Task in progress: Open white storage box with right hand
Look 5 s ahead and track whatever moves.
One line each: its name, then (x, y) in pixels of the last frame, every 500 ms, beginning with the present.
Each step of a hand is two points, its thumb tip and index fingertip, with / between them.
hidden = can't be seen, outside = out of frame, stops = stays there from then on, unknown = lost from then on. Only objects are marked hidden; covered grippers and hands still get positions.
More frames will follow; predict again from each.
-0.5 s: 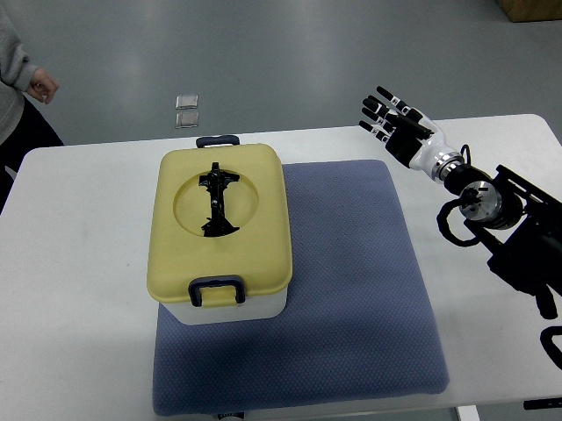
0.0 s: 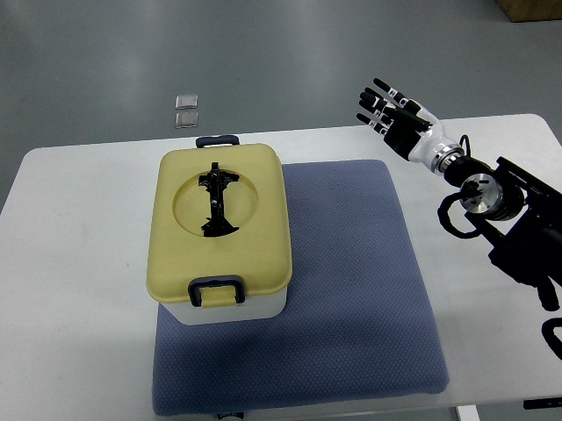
yellow lid with black handle: (220, 224) (220, 224) (220, 224) (220, 224) (220, 224) (220, 224) (220, 226) (221, 210) (268, 185) (374, 176) (416, 193)
right robot hand, black and white: (397, 102)/(375, 80) (333, 123)/(288, 81) (269, 143)/(201, 83) (256, 174)/(181, 117) (245, 213)/(168, 164) (233, 213)/(169, 174) (225, 204)/(185, 190) (228, 172)/(203, 176) (286, 135)/(259, 138) (392, 129)/(365, 131) (435, 151)/(410, 154)

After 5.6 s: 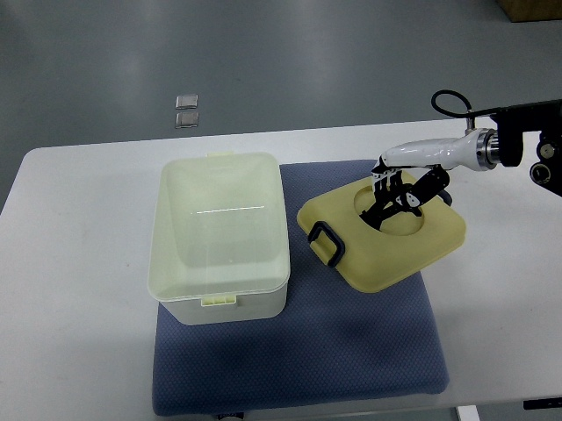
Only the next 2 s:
yellow lid with black handle: (382, 232) (365, 243) (355, 252) stops
white storage box: (220, 239) (217, 239) (207, 240) stops
right robot hand, black and white: (399, 201)/(378, 201) (345, 212)/(325, 213) (338, 234)/(291, 211) (346, 182)/(312, 124) (427, 84)/(402, 44)

